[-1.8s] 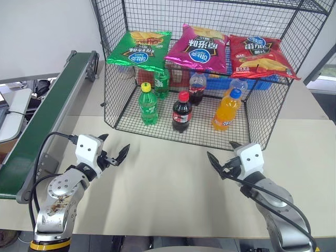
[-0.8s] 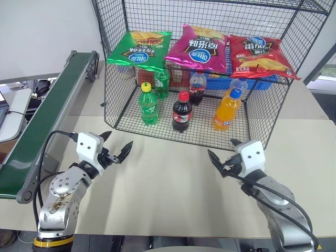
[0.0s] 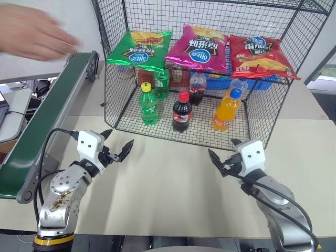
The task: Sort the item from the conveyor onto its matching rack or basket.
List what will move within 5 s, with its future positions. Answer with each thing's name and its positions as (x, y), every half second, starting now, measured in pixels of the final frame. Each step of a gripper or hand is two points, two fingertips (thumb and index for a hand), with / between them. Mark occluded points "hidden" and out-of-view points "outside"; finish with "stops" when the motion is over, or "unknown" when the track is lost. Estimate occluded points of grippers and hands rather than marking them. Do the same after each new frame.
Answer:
green chip bag: (141, 50) (42, 24) (55, 49) (68, 75) (57, 90) (47, 108) (46, 115) (47, 119) (44, 124) (39, 124) (40, 102)
pink chip bag: (200, 48) (203, 47) (203, 48) (203, 48) (204, 46) (205, 46) (208, 46) (211, 46) stops
left gripper: (112, 129)/(134, 139) (113, 130)/(134, 140) (111, 132)/(132, 141) (108, 134)/(130, 143) (47, 118)/(67, 113) (27, 136)/(33, 119) (28, 145)/(25, 124) (32, 148)/(24, 127) (32, 146)/(31, 122) (30, 138)/(31, 125) (45, 107)/(48, 98)
right gripper: (208, 149)/(231, 139) (208, 148)/(231, 139) (207, 149)/(230, 139) (206, 150)/(229, 139) (174, 118)/(192, 97) (160, 113)/(174, 87) (159, 111)/(173, 86) (159, 106)/(175, 81) (158, 104)/(175, 80) (158, 104)/(175, 79) (164, 101)/(181, 75)
human hand: (63, 24)/(80, 43) (25, 9)/(27, 17) (24, 52)/(28, 51) (24, 94)/(29, 85) outside outside outside outside outside outside outside

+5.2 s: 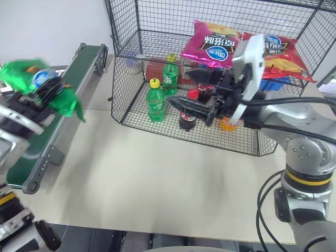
green chip bag: (42, 87) (122, 45) (136, 13) (138, 4) (136, 25) (135, 20) (143, 9) (136, 36) (143, 59) (149, 55) (154, 47)
left gripper: (57, 88)/(60, 80) (125, 35)/(130, 22) (132, 3)/(135, 0) (130, 0)/(131, 0) (137, 13)/(140, 5) (134, 10)/(137, 3) (138, 0)/(140, 0) (135, 33)/(139, 24) (136, 69)/(140, 61) (141, 61)/(145, 54) (147, 49)/(151, 43)
right gripper: (167, 99)/(185, 72) (181, 62)/(208, 37) (190, 55)/(222, 30) (190, 54)/(222, 30) (190, 52)/(222, 30) (188, 53)/(221, 31) (188, 51)/(222, 30) (188, 52)/(220, 30) (184, 64)/(214, 43) (186, 61)/(217, 40) (189, 59)/(220, 38)

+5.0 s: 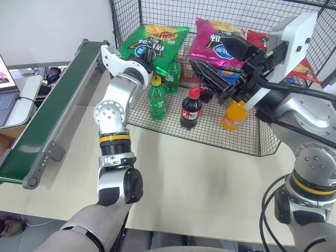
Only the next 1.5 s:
green chip bag: (154, 47) (153, 46) (150, 45) (147, 45)
left gripper: (147, 49)/(151, 43) (145, 59)/(150, 52) (141, 74)/(145, 66) (136, 88)/(141, 81)
right gripper: (189, 59)/(220, 38) (189, 63)/(219, 41) (188, 67)/(217, 45) (187, 71)/(215, 49)

